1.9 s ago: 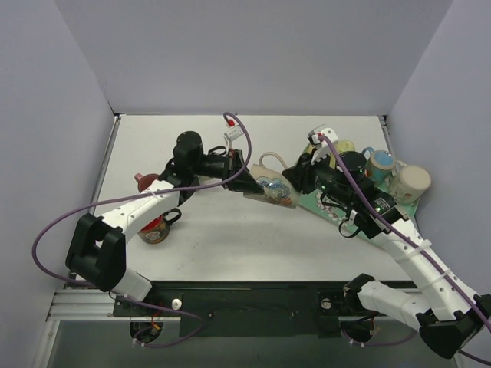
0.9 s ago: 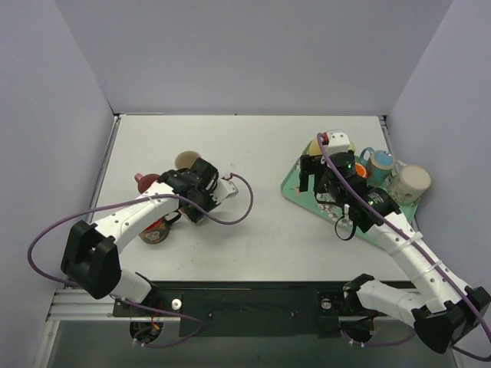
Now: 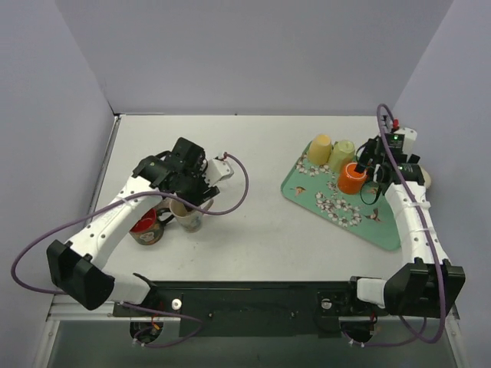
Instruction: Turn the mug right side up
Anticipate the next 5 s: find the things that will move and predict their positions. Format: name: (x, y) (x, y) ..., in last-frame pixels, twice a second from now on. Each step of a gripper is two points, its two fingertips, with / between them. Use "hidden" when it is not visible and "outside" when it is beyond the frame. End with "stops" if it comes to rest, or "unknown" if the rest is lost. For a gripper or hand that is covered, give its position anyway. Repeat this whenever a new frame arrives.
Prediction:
floral mug with green interior: (409, 184) (409, 184) (409, 184) (408, 185) (403, 195) (379, 207) (376, 208) (376, 208) (372, 210) (361, 207) (334, 202)
robot's left gripper: (190, 189)/(199, 206) (205, 180)/(216, 196) (208, 185)/(218, 200) (209, 187)/(220, 202) (206, 185)/(216, 199) (204, 182)/(215, 197) (203, 180)/(214, 195) (203, 180)/(214, 195) (203, 180)/(214, 195) (206, 181)/(216, 195) (226, 170)/(235, 186)
robot's right gripper: (367, 168)/(392, 179) (395, 158)/(407, 177) (412, 147)/(420, 167) (406, 170)/(422, 184) (400, 182)/(414, 195) (369, 196)/(388, 207) (377, 164)/(399, 170) (371, 187)/(385, 189) (372, 196)/(373, 196) (364, 186)/(366, 187) (334, 179)/(336, 179)

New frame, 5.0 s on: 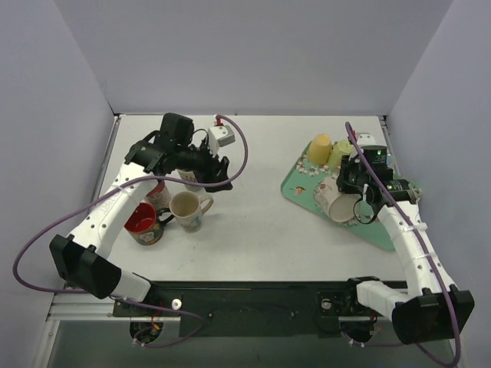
floral mug with green interior: (338, 202) (277, 189) (263, 185) (240, 179) (231, 178) stops
blue butterfly mug: (378, 166) (378, 166) (378, 166) (378, 166) hidden (378, 166) (378, 166) (379, 166) (384, 164) (374, 156) (331, 147)
robot's left gripper: (223, 171)/(233, 187) (246, 170)/(251, 181) (259, 190)/(259, 190) (242, 183)/(244, 184) (234, 190)/(235, 192) (231, 174)/(242, 189) (223, 156)/(236, 174) (216, 160)/(230, 176) (216, 159)/(230, 175) (219, 163)/(232, 180) (219, 163)/(227, 182)
robot's right gripper: (338, 181)/(340, 181) (285, 172)/(287, 171) (273, 164)/(275, 163) (290, 164)/(316, 162) (334, 162)/(362, 170) (364, 151)/(391, 161) (360, 145)/(382, 140) (365, 156)/(374, 151) (369, 157)/(371, 156) (399, 138)/(403, 137) (340, 138)/(343, 138)

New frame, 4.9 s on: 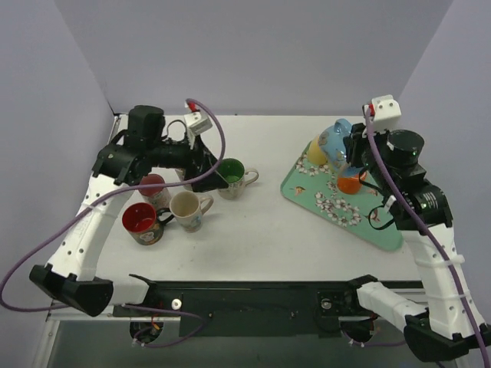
blue butterfly mug: (338, 146) (285, 159) (251, 168) (238, 183) (224, 209) stops
orange mug: (352, 178) hidden hidden (352, 178) hidden (352, 178) (352, 180) (350, 195) (348, 205) (345, 208) (342, 198)
robot's left gripper: (221, 165)/(229, 184) (232, 156)/(233, 167) (241, 179)/(241, 179) (242, 210)/(243, 212) (224, 220)/(225, 223) (225, 215)/(229, 226) (214, 181)/(226, 204) (207, 179)/(221, 199) stops
robot's right gripper: (345, 137)/(349, 136) (271, 154)/(273, 153) (259, 152)/(261, 151) (303, 166)/(330, 168) (330, 176)/(358, 183) (355, 164)/(383, 170) (348, 161)/(371, 165) (347, 169)/(362, 171) (334, 188)/(358, 187) (333, 194)/(347, 191) (340, 189)/(341, 188)

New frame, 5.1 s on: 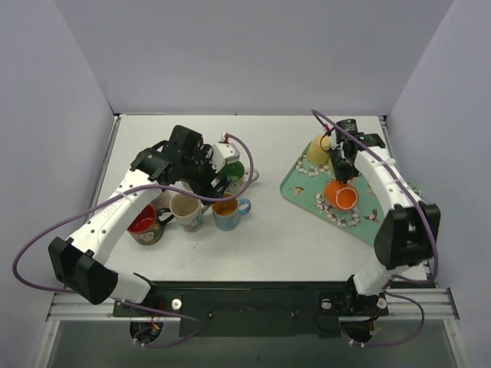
orange mug: (341, 195) (309, 173) (269, 179) (250, 173) (178, 145) (114, 165) (119, 177) stops
pale green mug: (341, 156) hidden (341, 156) (341, 156) (341, 156) (341, 156) (341, 156) (341, 156) (343, 159) (348, 171) (348, 171)
yellow mug: (320, 149) (320, 149) (320, 149) (320, 149) (320, 149) (320, 149) (320, 149) (320, 149) (322, 150) (329, 156) (329, 156)
robot's left gripper: (210, 179)/(223, 199) (228, 168)/(236, 187) (251, 167)/(250, 179) (256, 186)/(256, 187) (170, 148)/(172, 149) (122, 172)/(124, 172) (126, 180)/(130, 182) (120, 173)/(134, 177) (117, 155)/(133, 160) (121, 150)/(137, 155) (122, 153)/(138, 158)
robot's right gripper: (341, 179)/(343, 179) (315, 157)/(316, 157) (277, 162)/(278, 161) (268, 161)/(269, 160) (274, 172)/(299, 160) (286, 176)/(313, 166) (329, 147)/(359, 149) (337, 134)/(362, 139) (336, 141)/(355, 144) (341, 170)/(361, 171) (345, 166)/(369, 167)

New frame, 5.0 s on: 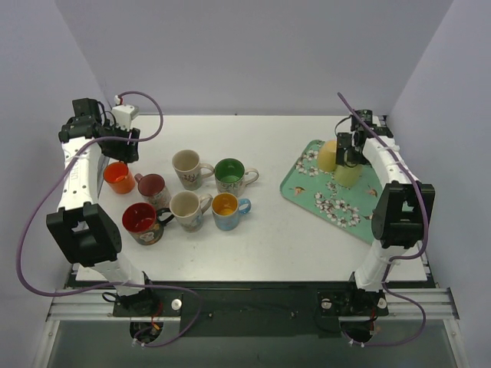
pale green mug: (348, 171) (348, 170) (353, 198) (351, 202) (349, 199) (331, 188) (290, 172) (269, 176) (245, 166) (163, 171) (107, 201)
robot's left gripper: (122, 153)/(138, 158) (123, 153)/(138, 158) (124, 153)/(140, 159) (126, 157)/(141, 162) (127, 156)/(142, 161) (166, 155)/(178, 164) (234, 157)/(239, 173) (253, 168)/(255, 180) (242, 170)/(243, 170) (113, 169)/(113, 169) (115, 207)/(115, 207)
robot's right gripper: (345, 164)/(370, 165) (345, 155)/(362, 155) (345, 181)/(367, 181) (343, 186)/(360, 184) (350, 188)/(352, 188) (344, 171)/(346, 171) (297, 156)/(299, 156) (272, 162)/(273, 161) (264, 162)/(282, 151) (272, 161)/(296, 151) (279, 162)/(305, 152)

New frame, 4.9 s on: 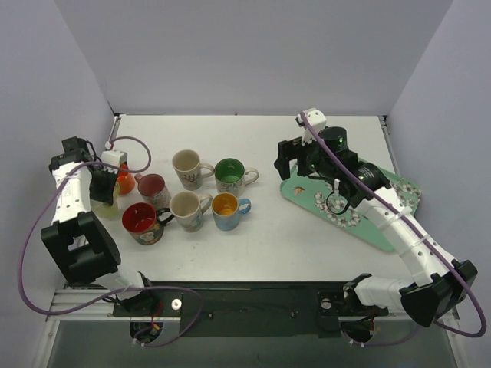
yellow mug: hidden (329, 156) (329, 156) (329, 173) (324, 199) (323, 199) (317, 192) (308, 182) (278, 182) (271, 188) hidden
robot's left gripper: (110, 203)/(111, 203) (116, 205)/(118, 206) (109, 190)/(125, 195) (119, 170)/(136, 179) (123, 168)/(141, 177) (122, 167)/(140, 177) (128, 169)/(145, 179) (198, 162)/(207, 179) (251, 171)/(254, 187) (264, 195)/(264, 195) (271, 222)/(272, 224)
robot's right gripper: (276, 163)/(301, 153) (319, 140)/(347, 140) (326, 122)/(348, 127) (323, 153)/(336, 153) (313, 187)/(335, 181) (314, 186)/(328, 183) (321, 181)/(322, 181) (312, 165)/(314, 165) (275, 166)/(276, 165) (273, 171)/(275, 170) (340, 179)/(370, 185)

